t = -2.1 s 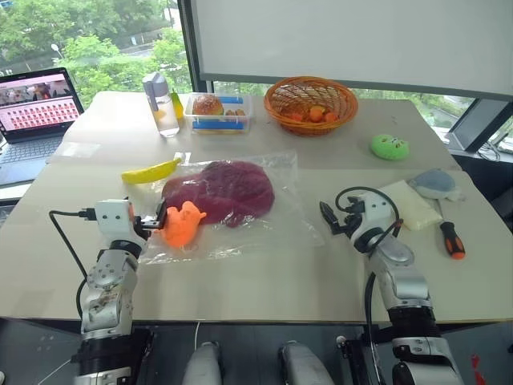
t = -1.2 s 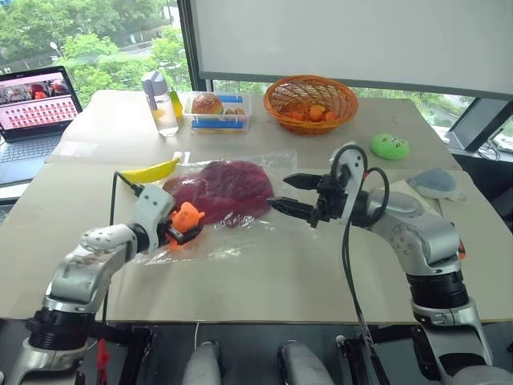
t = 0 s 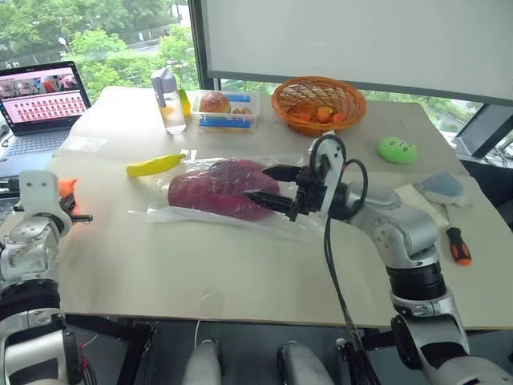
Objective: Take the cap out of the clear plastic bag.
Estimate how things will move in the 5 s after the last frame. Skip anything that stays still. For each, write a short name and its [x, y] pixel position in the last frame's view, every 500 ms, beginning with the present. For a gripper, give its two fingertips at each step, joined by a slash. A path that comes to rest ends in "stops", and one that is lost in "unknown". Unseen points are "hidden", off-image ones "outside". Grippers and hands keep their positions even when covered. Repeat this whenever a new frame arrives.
orange plush toy: [61, 199] [62, 210] [67, 209] [72, 207] [72, 205] [72, 205] [72, 205] [72, 205] [72, 205] [71, 206] [64, 209]
yellow banana: [155, 166] [155, 166] [158, 165] [162, 163] [160, 162] [160, 163] [160, 164] [160, 165] [159, 164] [157, 160] [159, 154]
left gripper: [73, 197]/[50, 195] [71, 195]/[40, 193] [101, 160]/[64, 158] [149, 126]/[113, 122] [173, 150]/[141, 142] [173, 164]/[147, 148] [172, 169]/[148, 152] [170, 174]/[149, 155] [165, 174]/[150, 156] [150, 165]/[140, 153] [119, 155]/[105, 141]
right gripper: [244, 193]/[261, 171] [241, 195]/[259, 173] [239, 196]/[257, 173] [240, 194]/[258, 171] [248, 187]/[269, 166] [252, 185]/[273, 165] [254, 184]/[276, 165] [257, 184]/[278, 165] [259, 181]/[281, 162] [258, 180]/[280, 161] [251, 184]/[272, 163]

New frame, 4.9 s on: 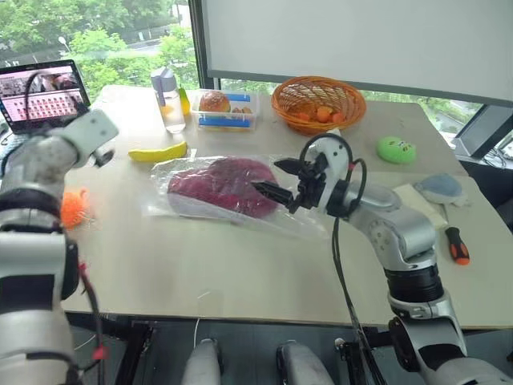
orange plush toy: [64, 209] hidden hidden hidden [56, 215] [56, 215] [55, 214] [54, 215] [54, 214] [59, 212] [59, 212]
clear plastic bag: [233, 193] [233, 193] [233, 193] [231, 192] [229, 191] [233, 195] [254, 190] [280, 171] [287, 174] [292, 176] [293, 178]
dark red cap: [224, 188] [224, 188] [224, 188] [224, 188] [223, 190] [224, 194] [244, 185] [275, 166] [285, 171] [288, 172] [289, 172]
left gripper: [111, 152]/[99, 140] [148, 163]/[130, 146] [185, 174]/[162, 151] [190, 216]/[171, 193] [185, 230]/[167, 208] [188, 236]/[169, 215] [203, 237]/[185, 217] [215, 235]/[199, 216] [214, 233]/[198, 214] [195, 210]/[175, 197] [186, 212]/[163, 200]
right gripper: [252, 183]/[273, 163] [248, 188]/[267, 164] [244, 193]/[262, 166] [242, 209]/[254, 182] [241, 206]/[251, 190] [248, 207]/[253, 199] [272, 197]/[274, 191] [311, 179]/[313, 168] [360, 186]/[361, 162] [224, 187]/[234, 148] [227, 206]/[243, 178]

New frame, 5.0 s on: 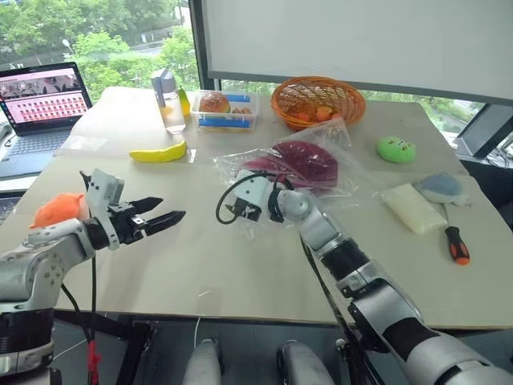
left gripper: [186, 212]/[163, 200] [187, 207]/[167, 196] [187, 201]/[170, 192] [193, 195]/[182, 189] [208, 189]/[199, 184] [223, 182]/[216, 179] [237, 183]/[232, 179] [244, 179]/[240, 174] [247, 176]/[243, 171] [245, 176]/[241, 171] [233, 172]/[229, 168]
right gripper: [227, 206]/[243, 178] [223, 197]/[239, 167] [218, 188]/[236, 156] [219, 184]/[237, 152] [229, 191]/[245, 160] [239, 197]/[253, 168] [242, 202]/[256, 174] [245, 209]/[260, 181] [249, 201]/[262, 178] [238, 184]/[256, 164] [237, 197]/[250, 176]

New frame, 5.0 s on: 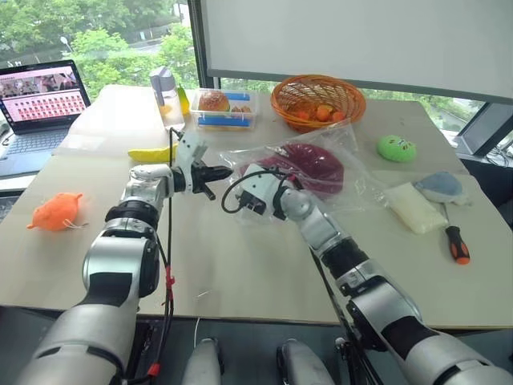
clear plastic bag: [297, 176] [294, 176] [294, 174] [292, 171] [292, 175] [295, 175] [299, 175] [297, 176] [294, 177] [291, 180] [289, 183]
dark red cap: [293, 172] [291, 172] [289, 172] [282, 176] [281, 181] [285, 182] [289, 183] [267, 177] [226, 160] [163, 112] [100, 64]
left gripper: [233, 172]/[229, 168] [231, 169]/[227, 167] [225, 177]/[221, 174] [220, 188]/[216, 185] [224, 201]/[219, 198] [237, 197]/[232, 192] [251, 193]/[244, 186] [238, 183]/[232, 177] [209, 175]/[205, 171] outside outside
right gripper: [237, 197]/[250, 176] [243, 188]/[248, 180] [245, 176]/[250, 170] [250, 142]/[254, 137] [254, 150]/[258, 145] [252, 151]/[256, 146] [251, 151]/[255, 147] [250, 159]/[254, 155] [251, 171]/[255, 166] [248, 174]/[252, 170] [244, 178]/[248, 173]

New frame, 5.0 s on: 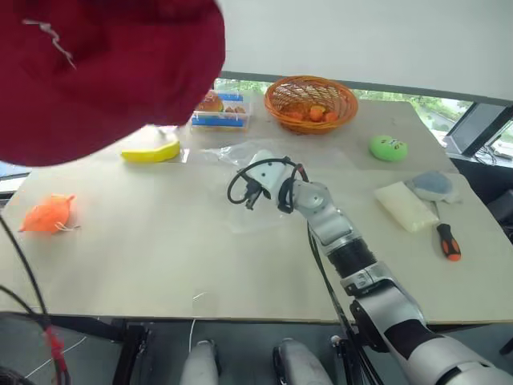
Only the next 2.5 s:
orange plush toy: [47, 214] [55, 208] [52, 210] [55, 209] [57, 208] [59, 206]
yellow banana: [151, 154] [159, 151] [155, 152] [157, 151] [159, 150] [161, 149]
clear plastic bag: [289, 183] [293, 184] [294, 184] [283, 209] [283, 215] [285, 215]
dark red cap: [100, 64] [162, 76] [192, 154] [188, 163] [190, 162] [192, 161]
left gripper: outside [133, 95]/[127, 94] [151, 182]/[143, 178] [138, 194]/[131, 193] [157, 189]/[141, 187] [159, 189]/[122, 193]
right gripper: [244, 178]/[248, 173] [244, 177]/[248, 172] [246, 178]/[250, 173] [220, 197]/[225, 188] [260, 199]/[275, 182] [302, 166]/[330, 164]

